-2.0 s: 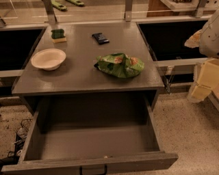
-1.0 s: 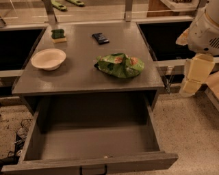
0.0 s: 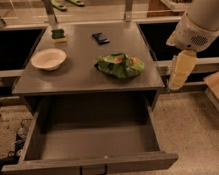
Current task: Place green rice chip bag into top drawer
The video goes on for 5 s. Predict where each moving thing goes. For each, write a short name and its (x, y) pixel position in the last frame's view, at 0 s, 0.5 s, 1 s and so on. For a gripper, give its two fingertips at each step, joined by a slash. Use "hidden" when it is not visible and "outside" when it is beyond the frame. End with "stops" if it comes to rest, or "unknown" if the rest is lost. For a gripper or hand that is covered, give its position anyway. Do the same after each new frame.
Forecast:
robot gripper: (173, 88)/(167, 43) (158, 69)/(151, 31) (137, 56)/(130, 25) (136, 58)/(130, 26) (136, 64)/(132, 32) (135, 76)/(131, 46) (133, 73)/(129, 44) (126, 71)/(121, 42) (125, 72)/(119, 44) (126, 74)/(121, 46) (126, 75)/(121, 48)

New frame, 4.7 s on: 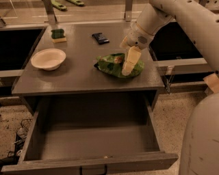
green rice chip bag: (120, 66) (120, 66) (119, 65) (119, 65) (118, 65) (118, 63) (117, 61) (117, 54) (119, 54) (122, 60) (126, 72)
robot gripper: (126, 74)/(120, 46) (126, 76)/(121, 49) (124, 74)/(121, 54) (122, 71)/(120, 58) (121, 70)/(120, 61) (121, 68)/(120, 61) (120, 65)/(119, 59) (120, 59)/(119, 53) (121, 59)/(121, 53) (125, 65)/(124, 58) (130, 77)/(128, 70)

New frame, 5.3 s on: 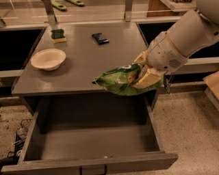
green rice chip bag: (129, 80) (130, 86) (130, 87) (130, 94) (129, 98) (127, 104) (126, 105) (123, 111) (123, 114) (124, 116) (124, 118)
robot gripper: (133, 85)/(131, 77) (134, 91)/(132, 83) (134, 93)/(131, 85) (134, 99)/(132, 92) (133, 103)/(131, 96) (131, 110)/(129, 102) (130, 110)/(128, 102) (127, 116)/(125, 108) (128, 119)/(126, 111) (128, 121)/(126, 114) (128, 123)/(125, 116)

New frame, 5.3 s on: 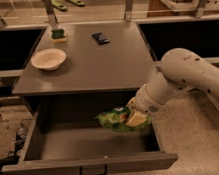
green rice chip bag: (124, 119) (123, 119) (121, 118) (121, 115) (120, 116) (119, 122) (117, 129) (115, 132) (113, 134) (111, 136) (111, 136)
robot gripper: (127, 124)/(125, 118) (127, 124)/(124, 117) (124, 122)/(122, 116) (123, 119)/(121, 113) (122, 120)/(120, 114) (121, 126)/(119, 119) (119, 133)/(117, 127) (117, 136)/(115, 129) (115, 138)/(113, 131) (114, 139)/(112, 133) (113, 139)/(112, 133)

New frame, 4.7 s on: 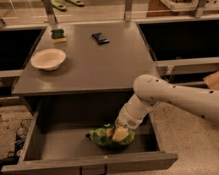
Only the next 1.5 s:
green rice chip bag: (111, 136) (111, 136) (111, 138) (111, 143)
robot gripper: (113, 139)/(112, 133) (113, 139)/(112, 133) (114, 142)/(112, 131) (116, 151)/(115, 121)

